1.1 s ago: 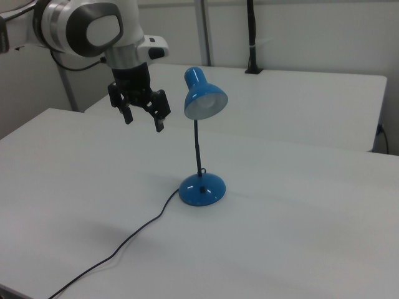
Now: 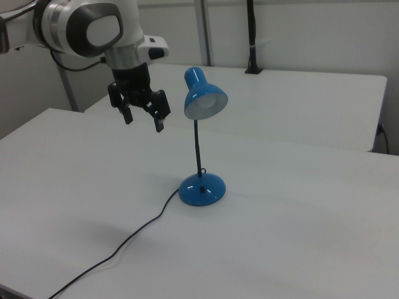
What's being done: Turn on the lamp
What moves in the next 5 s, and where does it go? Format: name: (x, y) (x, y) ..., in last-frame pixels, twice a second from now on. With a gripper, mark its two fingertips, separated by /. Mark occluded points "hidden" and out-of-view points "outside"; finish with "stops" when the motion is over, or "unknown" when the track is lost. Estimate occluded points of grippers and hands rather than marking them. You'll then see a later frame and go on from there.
gripper: (160, 130)/(131, 123) (160, 131)/(129, 126) (165, 145)/(130, 146) (173, 172)/(162, 173) (195, 179)/(194, 179) (203, 185)/(203, 185) (204, 188)/(203, 188) (204, 188)/(203, 188) (199, 194)/(199, 194) (188, 199)/(188, 199) (155, 181)/(152, 180)

